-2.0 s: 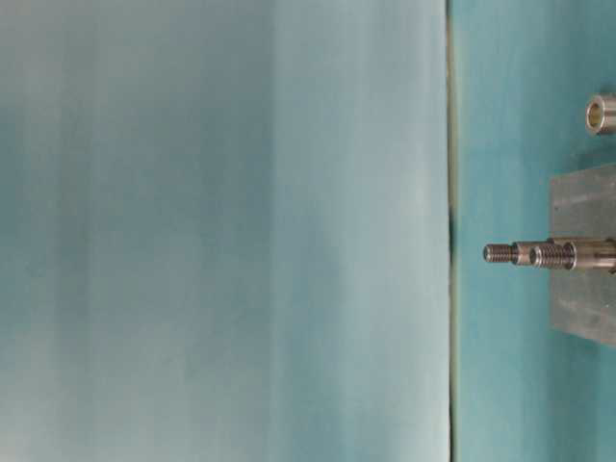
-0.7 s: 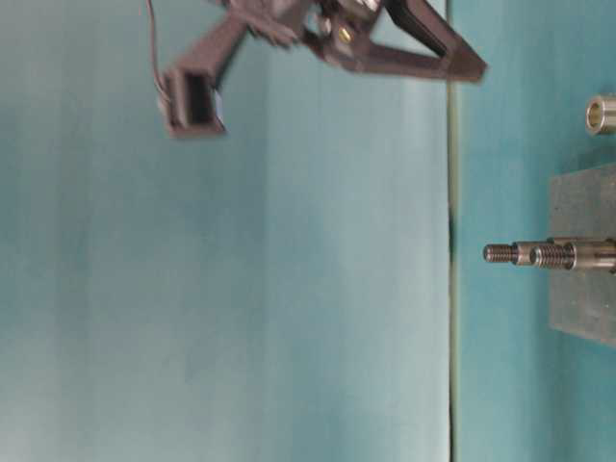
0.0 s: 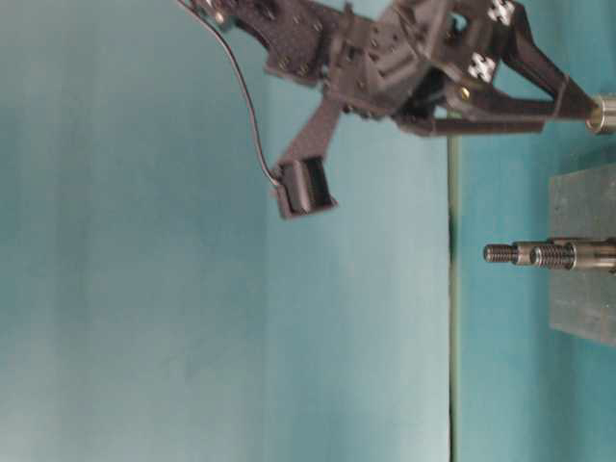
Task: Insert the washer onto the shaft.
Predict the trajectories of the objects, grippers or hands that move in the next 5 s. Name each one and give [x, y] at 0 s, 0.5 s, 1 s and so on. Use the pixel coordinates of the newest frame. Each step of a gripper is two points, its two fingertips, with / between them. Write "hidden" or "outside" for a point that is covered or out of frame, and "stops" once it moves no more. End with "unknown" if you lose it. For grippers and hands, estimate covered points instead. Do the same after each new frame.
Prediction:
small metal washer: [602, 115] [602, 115] [602, 115] [602, 115] [546, 163] [489, 213] [462, 246] [486, 254] [501, 254] [512, 257] [513, 255]
robot's right gripper: [584, 116]/[528, 129] [604, 121]/[548, 134] outside/[579, 127] [611, 114]/[587, 121] [490, 190]/[474, 193] [428, 243]/[415, 243] [464, 248]/[449, 249] [489, 259]/[473, 260] [506, 253]/[484, 255] [542, 251]/[502, 253] [527, 260]/[501, 258]

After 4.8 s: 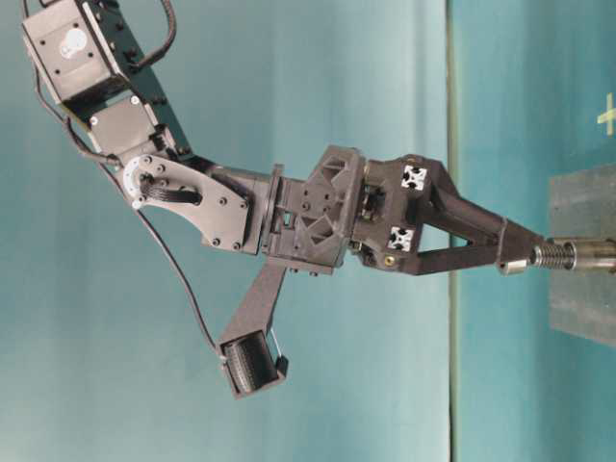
small metal washer: [512, 256] [515, 254] [537, 253] [543, 253] [543, 253] [543, 253] [543, 253] [543, 253] [543, 253] [543, 253] hidden
large metal washer: hidden hidden hidden hidden hidden hidden hidden [547, 160] [476, 237] [518, 251] [557, 256]
robot's right gripper: [539, 254]/[507, 255] [515, 264]/[489, 262] [500, 205]/[484, 211] [585, 108]/[545, 132] outside/[593, 119] outside outside [548, 151]/[528, 162] [472, 238]/[456, 244] [521, 259]/[501, 265] [559, 259]/[536, 266]

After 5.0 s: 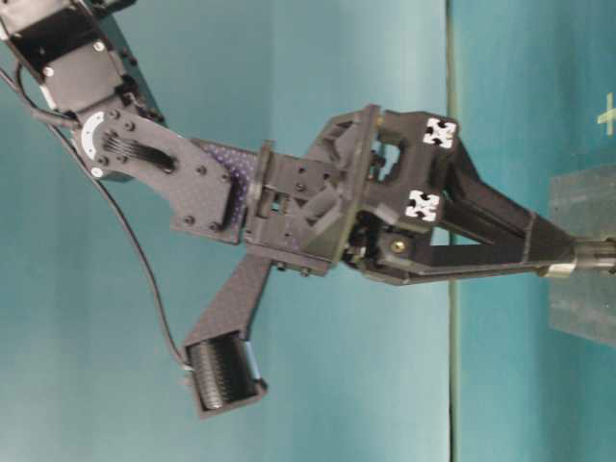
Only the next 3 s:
large metal washer: [557, 256] [594, 257] [603, 257] stops
robot's right gripper: [560, 259]/[537, 265] [605, 235]/[545, 256] [607, 259]/[555, 270] [594, 256]/[553, 265] [584, 240]/[545, 251] [461, 228]/[444, 229] unknown

